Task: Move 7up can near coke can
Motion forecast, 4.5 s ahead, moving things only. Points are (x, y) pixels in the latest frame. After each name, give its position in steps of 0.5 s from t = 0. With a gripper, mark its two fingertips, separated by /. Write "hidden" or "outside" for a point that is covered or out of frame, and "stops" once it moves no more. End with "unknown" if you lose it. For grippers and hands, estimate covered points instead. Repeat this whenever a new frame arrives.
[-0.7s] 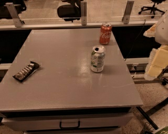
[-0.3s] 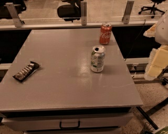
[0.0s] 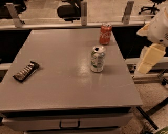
silver and green 7up can: (98, 59) (98, 59) (98, 59) (98, 59) (98, 59) (98, 57) (100, 51) (102, 47) (105, 44) (106, 42)
robot gripper: (138, 75)/(137, 33) (123, 71)/(125, 35) (110, 69)/(115, 37) (101, 68)/(107, 40) (96, 65)/(101, 44) (94, 60)/(97, 46) (96, 53)/(98, 44) (98, 49)/(101, 41) (100, 45)/(103, 37) (102, 42)/(104, 35)

